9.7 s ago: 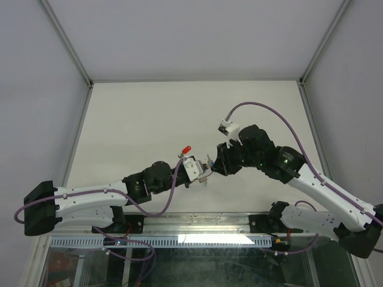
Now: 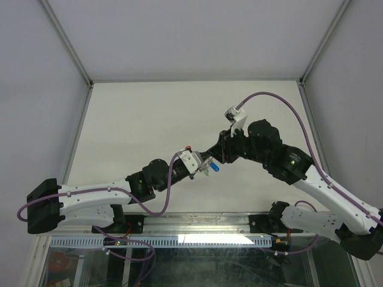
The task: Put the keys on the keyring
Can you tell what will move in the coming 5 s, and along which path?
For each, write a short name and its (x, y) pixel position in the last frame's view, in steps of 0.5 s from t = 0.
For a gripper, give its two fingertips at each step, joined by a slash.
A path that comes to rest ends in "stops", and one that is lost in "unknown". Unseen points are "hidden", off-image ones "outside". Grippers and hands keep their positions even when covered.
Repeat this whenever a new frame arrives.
metal keyring with keys: (206, 164) (205, 162) (204, 160) (199, 156) (192, 152) (192, 149) (194, 148) stops
robot's left gripper: (210, 153)/(210, 155) (205, 156)/(206, 157) (202, 155)/(203, 156) (202, 151)/(202, 152) (198, 150)/(198, 152) (193, 154)/(194, 155) (195, 140)/(195, 142) (200, 136)/(201, 138) stops
robot's right gripper: (207, 151)/(212, 148) (213, 144)/(218, 141) (211, 148)/(214, 145) (211, 149)/(215, 146) (218, 145)/(222, 140) (215, 152)/(219, 146) (214, 146)/(218, 141) (208, 128)/(212, 126) (203, 135)/(208, 133) (200, 134)/(204, 131) (198, 133)/(200, 132)

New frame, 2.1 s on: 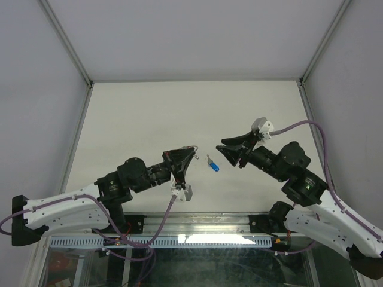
metal keyring with keys: (190, 151) (193, 149) (195, 147) stops
robot's left gripper: (195, 151)/(195, 152) (194, 153)/(194, 155) (197, 139)/(198, 140) (200, 137)/(201, 139) (200, 137)/(201, 139) (200, 137)/(201, 139) (200, 137)/(201, 139) (197, 137)/(199, 140) (198, 139)/(200, 145) (197, 136)/(199, 142) (194, 133)/(198, 141)
robot's right gripper: (216, 146)/(220, 140) (215, 151)/(218, 145) (215, 138)/(218, 134) (206, 132)/(210, 130) (203, 136)/(207, 134) (198, 134)/(202, 132) (198, 132)/(200, 131) stops

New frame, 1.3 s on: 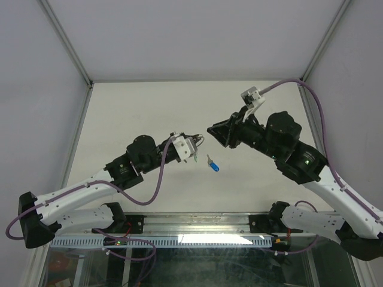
robot's right gripper: (208, 128)/(212, 125) (204, 135)/(208, 133) (200, 134)/(205, 131) (198, 133)/(200, 132) (199, 132)/(199, 132) (198, 132)/(198, 132) (198, 132)/(198, 132) (198, 132)/(198, 132) (197, 133)/(197, 133) stops

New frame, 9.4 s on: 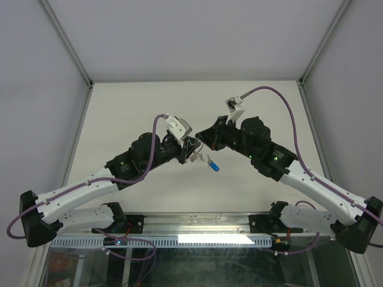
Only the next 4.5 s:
metal keyring with keys: (197, 150) (197, 150) (196, 150) (195, 150) (194, 150) (193, 150) (192, 150) stops
robot's left gripper: (198, 141)/(201, 143) (198, 141)/(201, 144) (199, 142)/(200, 143) (198, 141)/(199, 142) (197, 139)/(198, 140) (197, 139)/(198, 140) (196, 139)/(197, 140) (196, 139)/(197, 140) (192, 136)/(193, 137) (187, 137)/(188, 138)
robot's right gripper: (196, 134)/(196, 134) (197, 134)/(197, 134) (198, 134)/(198, 134) (198, 134)/(198, 134) (198, 134)/(198, 134) (198, 134)/(198, 134) (197, 134)/(197, 134) (197, 134)/(197, 134) (198, 133)/(202, 132) (212, 136)/(216, 136)

